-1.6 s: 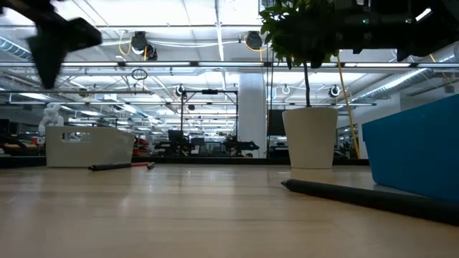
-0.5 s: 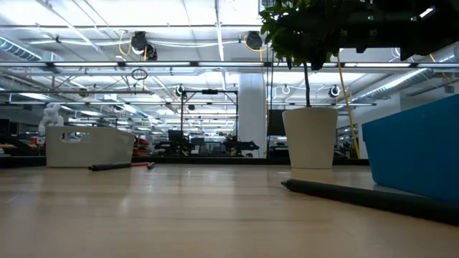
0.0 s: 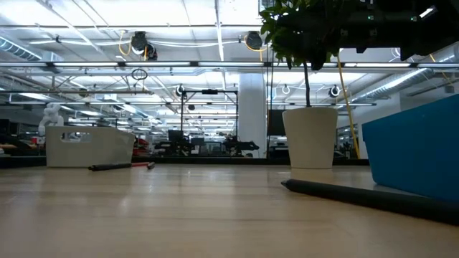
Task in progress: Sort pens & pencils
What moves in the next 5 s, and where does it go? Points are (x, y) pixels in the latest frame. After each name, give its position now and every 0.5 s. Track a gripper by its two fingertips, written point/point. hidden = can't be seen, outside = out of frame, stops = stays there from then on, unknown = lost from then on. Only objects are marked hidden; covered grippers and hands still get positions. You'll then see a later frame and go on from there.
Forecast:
robot's right gripper: (276, 21)/(274, 38) (276, 22)/(274, 39) (276, 30)/(275, 45) (276, 30)/(275, 46) (276, 30)/(275, 46) (276, 31)/(275, 47) (276, 35)/(275, 50) (276, 35)/(275, 50) (276, 35)/(275, 51) (276, 35)/(275, 51) (275, 49)/(274, 66)

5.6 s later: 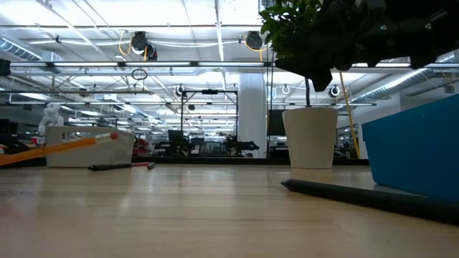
orange pencil: (47, 150) (61, 164) (61, 163) (62, 163) stops
robot's right gripper: (279, 44)/(275, 62) (289, 33)/(280, 54) (289, 26)/(281, 48) (282, 46)/(274, 65) (213, 97)/(211, 103) (159, 141)/(165, 140) (148, 149)/(154, 149) (144, 156)/(151, 157) (136, 159)/(141, 159) (138, 160)/(139, 160) (139, 161)/(139, 161)

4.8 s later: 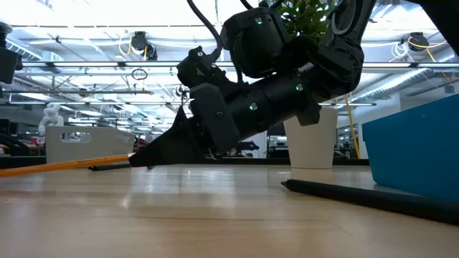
orange pencil: (65, 165) (65, 165) (65, 165) (65, 165) (65, 166) (65, 166) (65, 167) (65, 166) (65, 164) (116, 103) (248, 62)
robot's left gripper: outside outside outside outside outside (91, 7)/outside (100, 30)/(99, 20) outside (132, 10)/outside (133, 12)/outside (133, 11)/outside
robot's right gripper: (139, 161)/(139, 161) (139, 161)/(139, 161) (139, 161)/(139, 161) (139, 161)/(139, 161) (140, 162)/(140, 162) (140, 163)/(140, 163) (141, 164)/(141, 164) (141, 164)/(141, 164) (139, 161)/(140, 161) (173, 99)/(173, 99) (302, 79)/(302, 79)

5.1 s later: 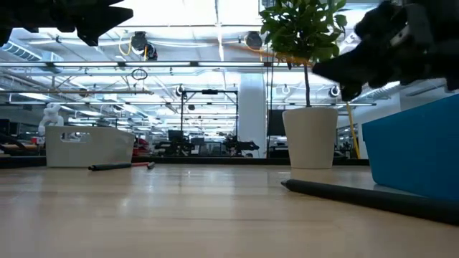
orange pencil: (278, 56) (275, 46) (271, 37) (267, 26) hidden (351, 7) hidden hidden hidden hidden hidden
robot's left gripper: (133, 10)/outside (133, 6)/outside (141, 17)/outside (141, 21)/(133, 4) stops
robot's right gripper: (312, 67)/(312, 68) (310, 21)/(310, 21) (312, 41)/(312, 42) (312, 40)/(311, 40) outside outside outside outside outside outside (300, 46)/(301, 49)

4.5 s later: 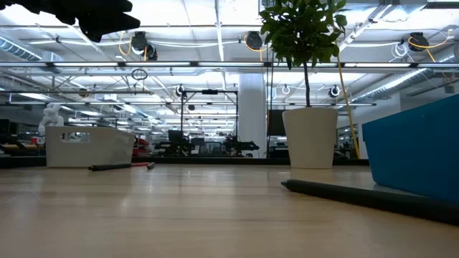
robot's left gripper: (141, 22)/(132, 6) (141, 22)/(132, 6) (141, 23)/(132, 6) (165, 56)/(163, 46) (181, 52)/(180, 41) (176, 93)/(183, 85) (162, 127)/(174, 129) (154, 133)/(168, 132) (162, 142)/(175, 140) (154, 150)/(168, 151) (152, 152)/(165, 153)
robot's right gripper: outside (300, 46)/(301, 49) (231, 13)/(233, 21) (281, 17)/(280, 26) (273, 32)/(276, 36) (272, 36)/(276, 39) (272, 36)/(275, 41) (272, 37)/(275, 43) (273, 29)/(276, 35) stops

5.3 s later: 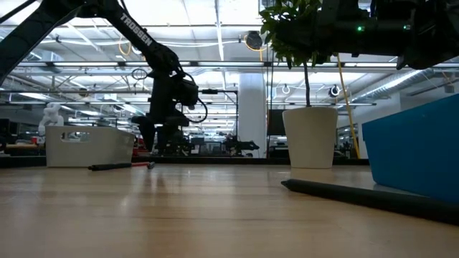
dark pen: (151, 166) (151, 166) (151, 166) (151, 166) (151, 166) (151, 166) (151, 166) (154, 166) (164, 166) (169, 166) (169, 166)
robot's left gripper: (149, 152)/(160, 153) (147, 155)/(156, 157) (146, 157)/(156, 158) (144, 161)/(153, 163) (142, 164)/(151, 165) (148, 164)/(148, 164) (149, 164)/(149, 164) (159, 165)/(159, 165) (192, 158)/(192, 158) (192, 148)/(192, 148) (135, 146)/(135, 146)

